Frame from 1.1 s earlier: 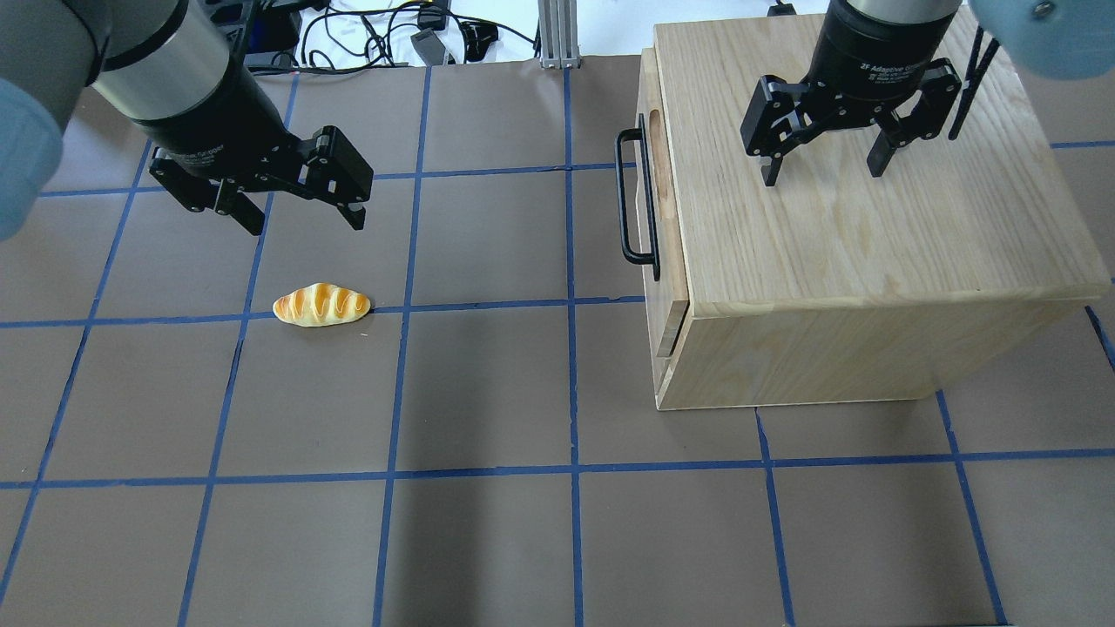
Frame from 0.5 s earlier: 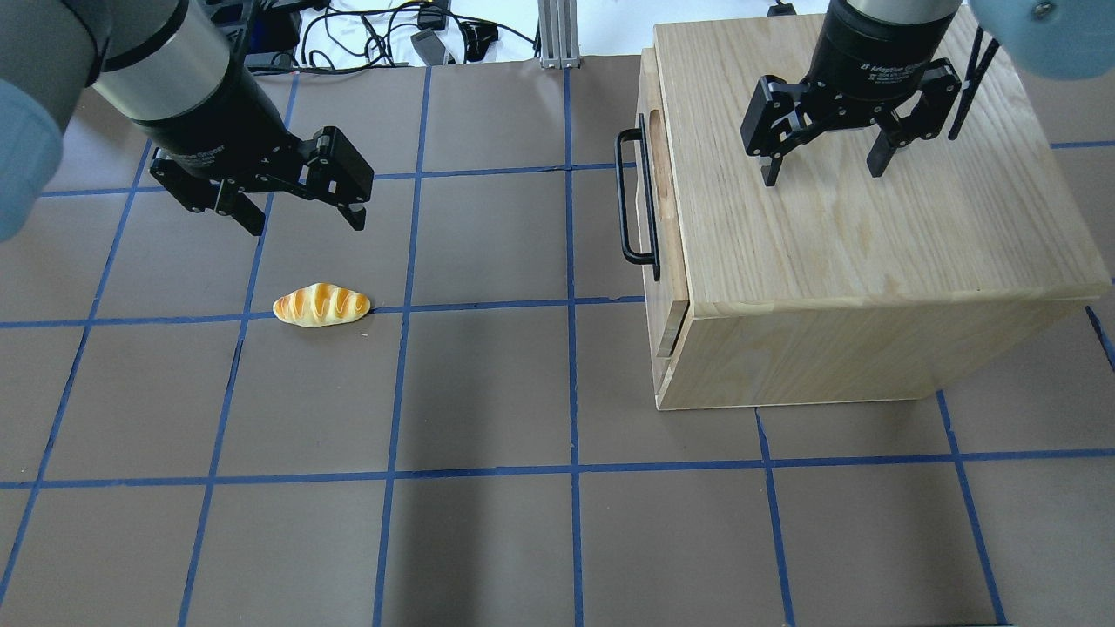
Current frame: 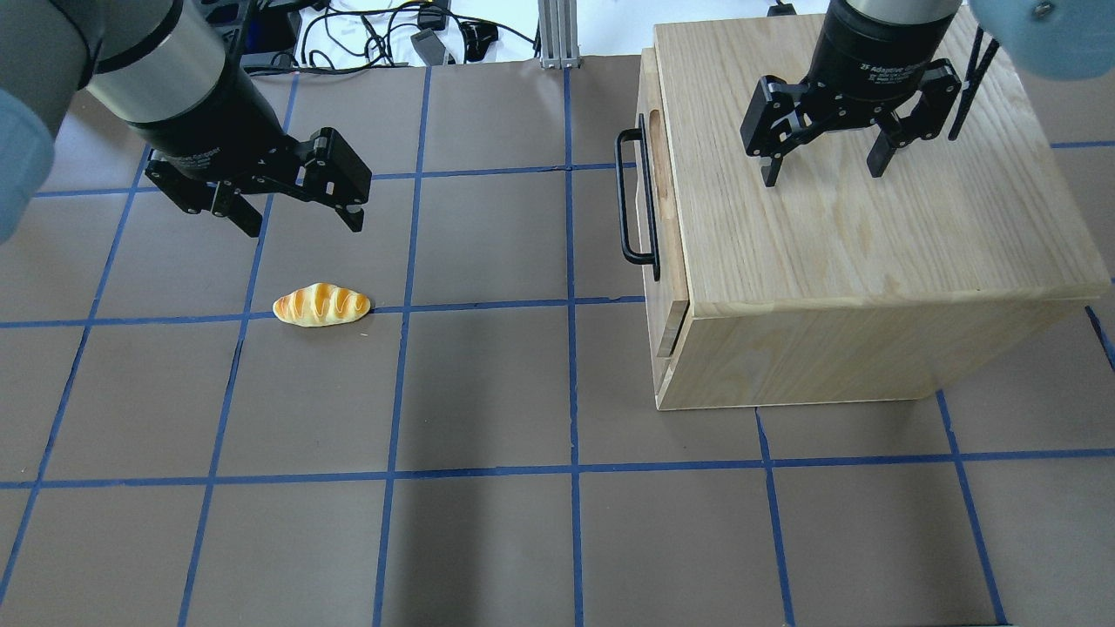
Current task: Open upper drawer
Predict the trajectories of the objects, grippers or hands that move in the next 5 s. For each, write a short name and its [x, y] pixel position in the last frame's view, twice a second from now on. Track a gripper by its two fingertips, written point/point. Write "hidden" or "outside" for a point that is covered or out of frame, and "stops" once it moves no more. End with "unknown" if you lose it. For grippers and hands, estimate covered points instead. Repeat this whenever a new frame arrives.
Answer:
wooden drawer with black handle: [805, 204] [805, 204] [805, 204] [805, 204] [805, 204] [805, 204] [805, 204] [804, 204] [796, 204] [734, 207] [655, 208]
robot's left gripper: [263, 228]/[356, 223] [263, 232]/[357, 223] [264, 231]/[358, 220] [276, 221]/[366, 207] [364, 210]/[444, 188] [502, 186]/[574, 158] [564, 201]/[633, 177] [566, 205]/[633, 183] [559, 215]/[625, 195] [498, 194]/[563, 174] [430, 182]/[491, 156]

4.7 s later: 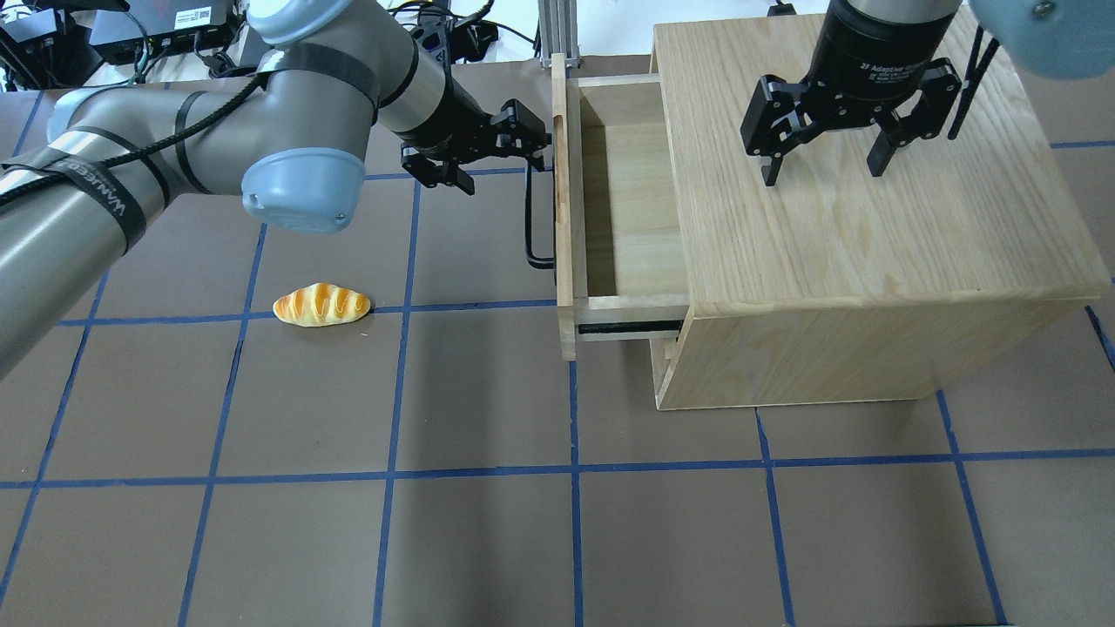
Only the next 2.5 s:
wooden drawer with black handle: [709, 207] [628, 209] [589, 210] [573, 211] stops
robot's left gripper: [474, 186]/[537, 164] [410, 183]/[470, 157] [350, 185]/[414, 160] [289, 193]/[367, 170] [262, 227]/[355, 212] [265, 213]/[358, 199]

